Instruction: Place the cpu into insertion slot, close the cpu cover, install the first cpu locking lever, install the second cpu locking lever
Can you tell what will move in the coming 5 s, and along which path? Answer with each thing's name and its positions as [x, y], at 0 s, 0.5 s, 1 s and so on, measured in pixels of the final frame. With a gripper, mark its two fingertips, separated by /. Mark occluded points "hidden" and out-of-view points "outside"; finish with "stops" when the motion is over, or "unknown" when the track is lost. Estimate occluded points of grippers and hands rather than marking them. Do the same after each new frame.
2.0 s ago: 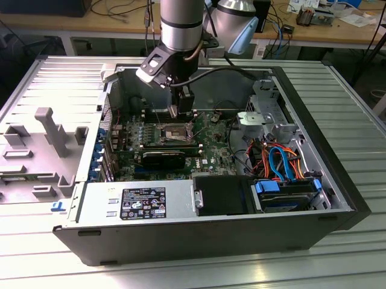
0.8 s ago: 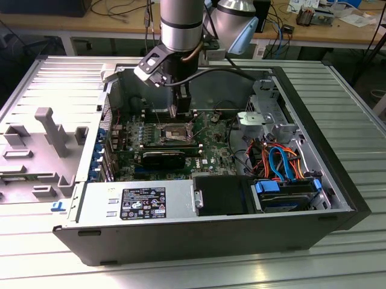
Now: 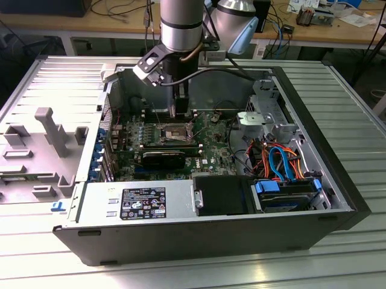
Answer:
silver CPU chip: [178, 111] [178, 111] [178, 111] [178, 111] [178, 111] [178, 111] [177, 112] [176, 114] [175, 116] stops
gripper: [179, 118]/[178, 106] [179, 118]/[179, 106] [179, 119]/[179, 106] [178, 119]/[179, 107] [179, 119]/[178, 107] [179, 119]/[178, 107] [178, 119]/[177, 107] [176, 121]/[175, 108] [175, 122]/[175, 110] stops

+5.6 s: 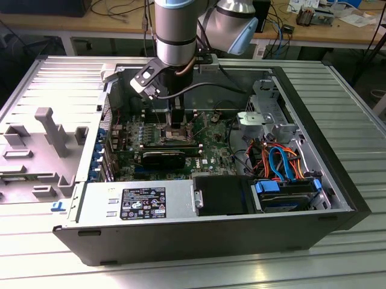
silver CPU chip: [174, 121] [174, 122] [174, 124] [174, 126] [175, 127] [175, 129] stops
gripper: [176, 127]/[174, 115] [175, 128]/[174, 116] [174, 130]/[173, 118] [174, 132]/[173, 120] [174, 135]/[173, 123] [174, 137]/[173, 125] stops

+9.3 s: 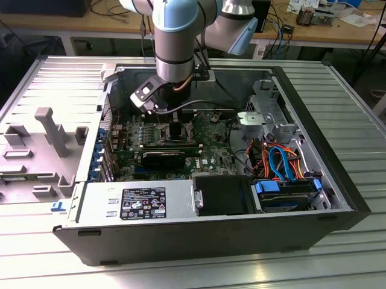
gripper: [174, 138]/[173, 124] [174, 137]/[173, 123] [174, 137]/[173, 124] [174, 137]/[173, 124] [174, 136]/[174, 123] [174, 135]/[174, 124] [174, 130]/[174, 129] [175, 129]/[175, 129] [175, 127]/[175, 127] stops

